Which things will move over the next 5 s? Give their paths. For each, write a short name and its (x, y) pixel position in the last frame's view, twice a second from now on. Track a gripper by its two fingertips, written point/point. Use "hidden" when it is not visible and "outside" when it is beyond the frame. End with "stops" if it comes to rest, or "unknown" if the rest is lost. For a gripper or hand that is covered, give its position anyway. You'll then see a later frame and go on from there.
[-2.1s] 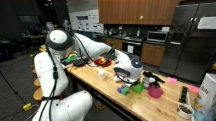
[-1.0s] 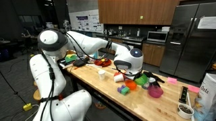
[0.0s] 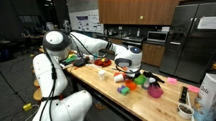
green plastic bowl: (139, 79) (144, 88) (143, 91) (141, 92) (141, 92) (141, 92) (141, 92) (141, 92) (141, 92) (141, 92) (143, 93)
gripper: (132, 81)/(133, 80) (134, 86)/(139, 85) (127, 98)/(138, 101) (126, 99)/(137, 103) (126, 101)/(137, 106) (131, 99)/(143, 102) (137, 93)/(149, 94) (134, 91)/(145, 92) (131, 92)/(142, 94) (131, 93)/(142, 95) (133, 94)/(140, 95)

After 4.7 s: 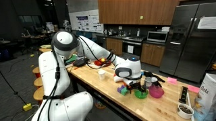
green plastic bowl: (141, 92) (144, 94) (147, 96) (152, 86) (149, 75) (147, 71) (146, 68) (140, 66) (134, 68) (132, 67) (127, 69)
gripper: (131, 93)/(142, 95) (134, 95)/(139, 96) (139, 95)/(139, 95) (144, 87)/(144, 87) (141, 76)/(142, 76) (141, 75)/(141, 75) (140, 70)/(140, 70) (135, 69)/(135, 69) (129, 72)/(129, 72) (127, 70)/(127, 70) (122, 69)/(123, 69)

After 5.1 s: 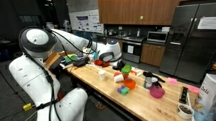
green plastic bowl: (126, 70) (124, 76) (125, 79) (125, 83) (130, 81) (134, 78) (132, 78) (131, 78) (131, 78) (130, 79) (130, 80)
gripper: (120, 71)/(121, 71) (118, 77)/(119, 77) (120, 79)/(120, 79) (118, 83)/(119, 83) (124, 83)/(124, 83) (128, 78)/(129, 78) (126, 79)/(126, 79) (126, 79)/(126, 79) (125, 78)/(128, 78) (124, 78)/(131, 76) (124, 76)/(132, 74)

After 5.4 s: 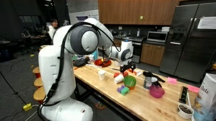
gripper: (124, 75)/(132, 73) (126, 72)/(134, 69) (131, 64)/(136, 58) (129, 55)/(132, 47) (126, 54)/(126, 46) (128, 55)/(127, 46) (129, 56)/(128, 48) (126, 46)/(122, 39) (119, 41)/(113, 37) (111, 42)/(105, 38) (115, 32)/(108, 29)

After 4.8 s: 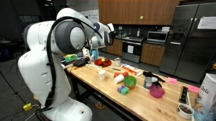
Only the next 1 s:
gripper: (113, 36)/(106, 33) (116, 29)/(108, 27) (115, 25)/(106, 23)

